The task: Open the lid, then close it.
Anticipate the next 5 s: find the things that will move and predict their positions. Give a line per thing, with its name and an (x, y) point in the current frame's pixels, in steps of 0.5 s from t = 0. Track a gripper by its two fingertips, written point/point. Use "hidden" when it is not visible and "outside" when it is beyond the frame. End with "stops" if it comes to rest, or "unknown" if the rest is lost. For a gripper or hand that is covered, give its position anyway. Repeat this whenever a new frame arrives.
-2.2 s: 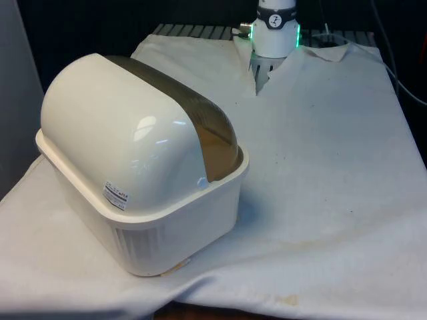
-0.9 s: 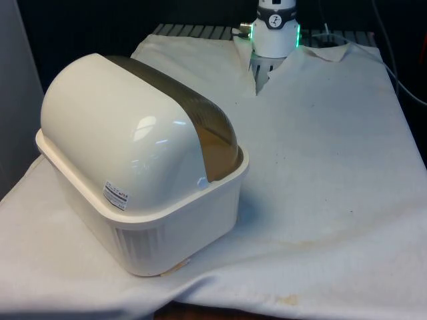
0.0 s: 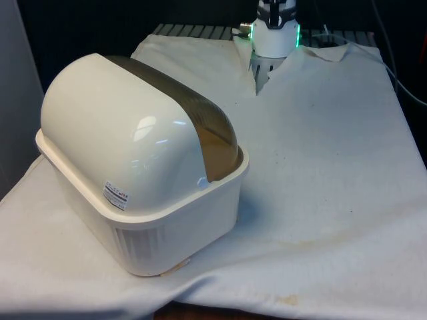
black two-finger gripper: (272, 25)/(276, 25) (268, 45)/(272, 45) (263, 65)/(268, 65) (257, 83)/(262, 83) (250, 96)/(254, 96) (241, 105)/(245, 105) (234, 109)/(239, 110) (228, 112)/(234, 112) (224, 113)/(229, 114) (222, 114)/(227, 115) (218, 114)/(224, 115)

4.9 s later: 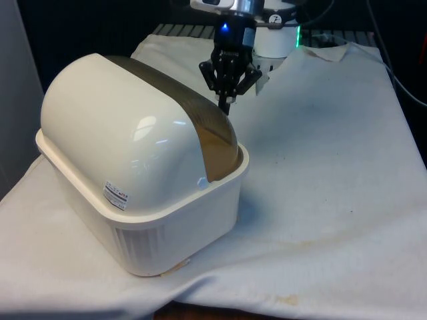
translucent brown lid: (183, 111) (183, 111) (183, 111) (181, 111) (177, 111) (172, 110) (178, 108) (175, 106) (171, 105) (166, 104) (161, 103)
black two-finger gripper: (220, 115)/(225, 115) (211, 114)/(216, 114) (204, 112)/(210, 113) (200, 112)/(205, 113) (195, 110)/(200, 111) (187, 98)/(192, 99) (180, 85)/(185, 86) (172, 81)/(178, 82) (162, 78)/(168, 80) (151, 68)/(157, 70) (139, 56)/(145, 59)

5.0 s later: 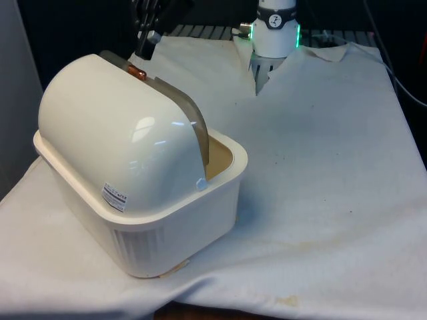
translucent brown lid: (161, 103) (160, 102) (159, 102) (159, 102) (159, 102) (159, 102) (159, 102) (161, 102) (167, 104) (175, 107) (181, 109)
black two-finger gripper: (139, 56)/(145, 59) (127, 44)/(133, 47) (117, 39)/(123, 41) (112, 39)/(119, 41) (108, 43)/(115, 45) (113, 57)/(121, 58) (115, 63)/(123, 65) (120, 68)/(128, 70) (135, 72)/(143, 73) (154, 79)/(162, 80) (176, 81)/(183, 82)

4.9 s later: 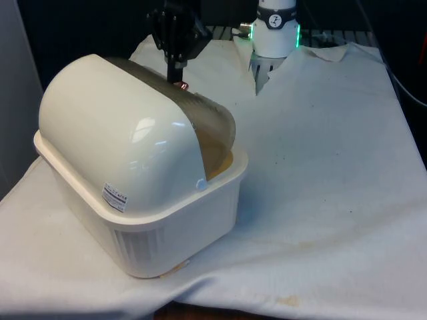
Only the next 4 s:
black two-finger gripper: (171, 81)/(178, 82) (195, 80)/(203, 81) (222, 77)/(229, 77) (249, 71)/(256, 71) (267, 73)/(273, 73) (271, 76)/(276, 77) (271, 78)/(276, 79) (271, 75)/(276, 75) (271, 71)/(276, 72)

